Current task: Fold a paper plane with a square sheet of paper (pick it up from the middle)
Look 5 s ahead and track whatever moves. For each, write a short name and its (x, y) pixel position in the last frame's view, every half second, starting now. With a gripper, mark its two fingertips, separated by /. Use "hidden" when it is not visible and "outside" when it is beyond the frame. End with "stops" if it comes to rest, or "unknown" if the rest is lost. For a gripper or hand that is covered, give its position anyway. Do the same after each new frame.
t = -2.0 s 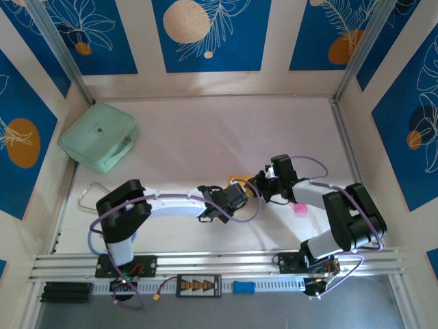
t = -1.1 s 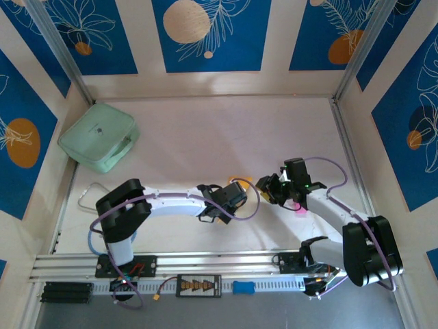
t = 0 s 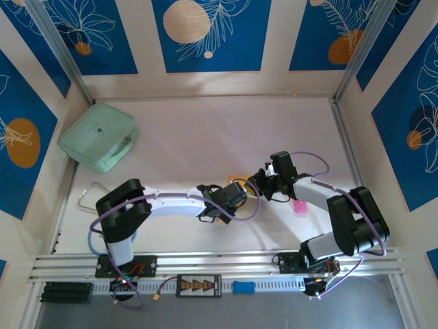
robot's right gripper: (245, 186)/(246, 187) (247, 188)/(247, 189) (248, 188)/(248, 188) (247, 187)/(248, 188) (247, 187)/(248, 188) (248, 187)/(250, 190) (257, 184)/(262, 190) (256, 185)/(262, 192) (246, 183)/(253, 190) (243, 189)/(247, 192) (244, 189)/(244, 190)

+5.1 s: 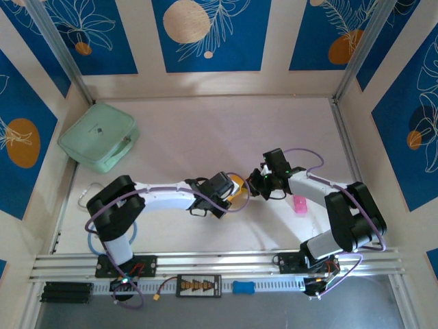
robot's left gripper: (223, 206)/(225, 208) (221, 204)/(224, 207) (220, 203)/(224, 206) (220, 203)/(222, 204) (222, 204)/(223, 205) (228, 208)/(228, 208) stops
robot's right gripper: (244, 189)/(244, 189) (242, 186)/(243, 187) (242, 186)/(243, 186) (242, 186)/(242, 186) (244, 182)/(249, 188) (257, 181)/(264, 190) (254, 181)/(260, 189) (248, 184)/(251, 188) (243, 190)/(245, 191) (237, 193)/(238, 194) (234, 193)/(236, 193)

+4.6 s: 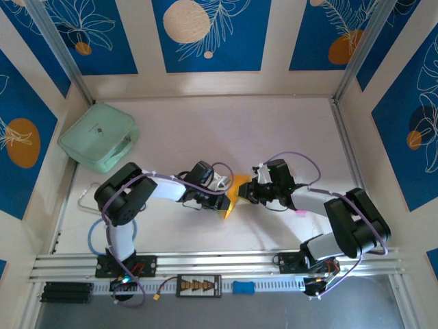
robot's right gripper: (236, 193)/(238, 195) (234, 192)/(235, 193) (230, 191)/(232, 192) (232, 191)/(233, 192) (230, 190)/(231, 191) stops

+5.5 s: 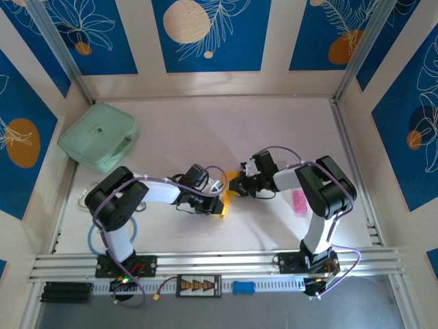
robot's left gripper: (223, 215)/(224, 214) (223, 215)/(224, 215) (218, 221)/(220, 221) (229, 202)/(230, 202) (232, 203)/(233, 203) (228, 209)/(229, 209) (224, 216)/(225, 216) (219, 221)/(219, 221) (231, 202)/(232, 202) (231, 205)/(231, 205) (227, 208)/(227, 209)
robot's right gripper: (228, 190)/(229, 191) (228, 190)/(229, 191) (229, 190)/(230, 190) (229, 190)/(230, 190) (229, 189)/(230, 190) (229, 190)/(230, 190) (229, 190)/(230, 190) (230, 189)/(231, 190) (231, 191)/(233, 192) (231, 191)/(232, 192) (241, 184)/(243, 185)

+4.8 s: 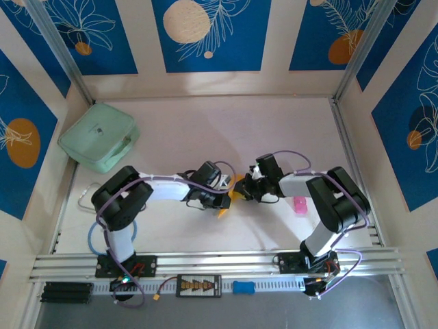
robot's left gripper: (229, 207)/(229, 207) (226, 209)/(227, 209) (226, 210)/(226, 210) (225, 209)/(225, 209) (229, 204)/(230, 204) (228, 206)/(228, 206) (228, 206)/(229, 206) (228, 206)/(229, 206) (227, 207)/(228, 207) (238, 198)/(238, 198) (233, 204)/(234, 204)
robot's right gripper: (234, 191)/(236, 193) (234, 186)/(235, 187) (233, 194)/(234, 195) (235, 194)/(235, 195) (235, 194)/(235, 195) (236, 193)/(237, 193) (250, 182)/(251, 183) (248, 175)/(249, 176) (244, 191)/(244, 191) stops

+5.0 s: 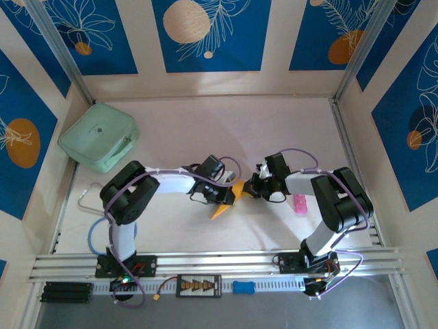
robot's left gripper: (233, 204)/(234, 204) (221, 214)/(222, 214) (225, 207)/(226, 207) (226, 209)/(227, 210) (224, 207)/(224, 207) (230, 205)/(230, 205) (230, 205)/(230, 205) (230, 205)/(230, 205) (233, 201)/(234, 200) (221, 186)/(227, 186) (219, 198)/(224, 198)
robot's right gripper: (243, 191)/(244, 191) (243, 191)/(244, 191) (244, 191)/(244, 191) (244, 191)/(244, 191) (245, 191)/(245, 191) (245, 189)/(245, 190) (240, 191)/(240, 192) (255, 181)/(256, 182) (251, 184)/(253, 185) (245, 191)/(248, 193) (243, 194)/(246, 196)

